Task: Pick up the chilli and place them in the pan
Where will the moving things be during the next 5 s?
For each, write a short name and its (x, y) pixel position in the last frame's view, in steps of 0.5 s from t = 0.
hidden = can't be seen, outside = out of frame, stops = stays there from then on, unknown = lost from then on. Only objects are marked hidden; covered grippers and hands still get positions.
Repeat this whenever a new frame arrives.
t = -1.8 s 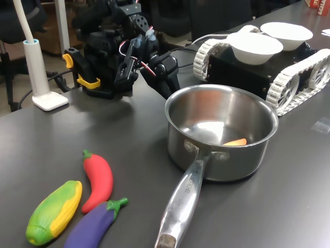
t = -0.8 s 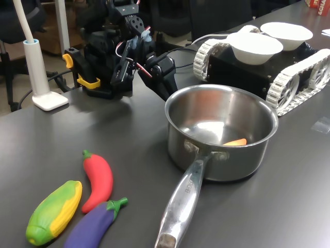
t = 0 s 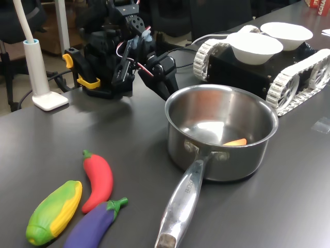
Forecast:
robot's right gripper: (179, 101) (177, 102) (172, 96) (166, 93) (165, 73) (155, 57) (144, 39) (132, 28) (121, 47) (115, 67) (99, 77)

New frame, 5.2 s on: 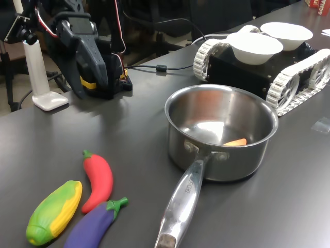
red chilli pepper: (99, 181) (99, 181) (99, 181) (99, 181) (99, 181) (99, 181) (99, 181) (101, 180) (100, 180) (98, 179) (93, 171)
robot's right gripper: (98, 82) (96, 98) (96, 101) (95, 114) (93, 139) (103, 152) (109, 161) (110, 164) (107, 172) (97, 173) (102, 163)

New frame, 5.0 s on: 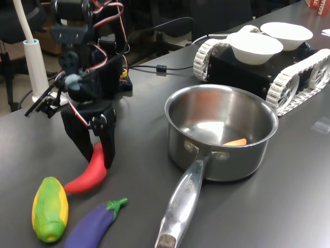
red chilli pepper: (93, 171) (95, 141) (99, 101) (111, 72) (124, 37) (141, 17) (157, 19) (174, 29) (189, 43) (197, 64) (203, 81)
robot's right gripper: (102, 163) (108, 134) (116, 90) (130, 59) (147, 13) outside outside (187, 7) (203, 25) (212, 50) (216, 71)

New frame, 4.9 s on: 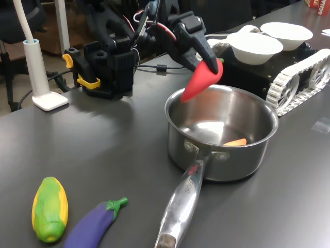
red chilli pepper: (203, 78) (203, 94) (205, 103) (209, 109) (212, 111) (214, 113) (215, 120) (217, 128) stops
orange carrot: (228, 147) (228, 147) (228, 147) (228, 147) (228, 147) (228, 147) (225, 147) (221, 147) stops
robot's right gripper: (217, 65) (214, 86) (217, 91) (220, 100) (217, 107) (222, 104) (225, 100) (226, 95) (224, 86) (218, 74) (208, 55)

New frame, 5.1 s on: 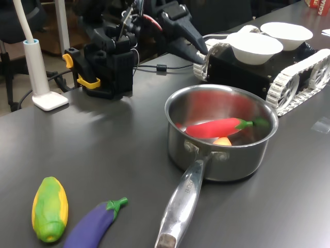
robot's right gripper: (206, 48) (194, 42) (193, 43) (192, 57) (187, 65) (181, 80) (179, 101) stops

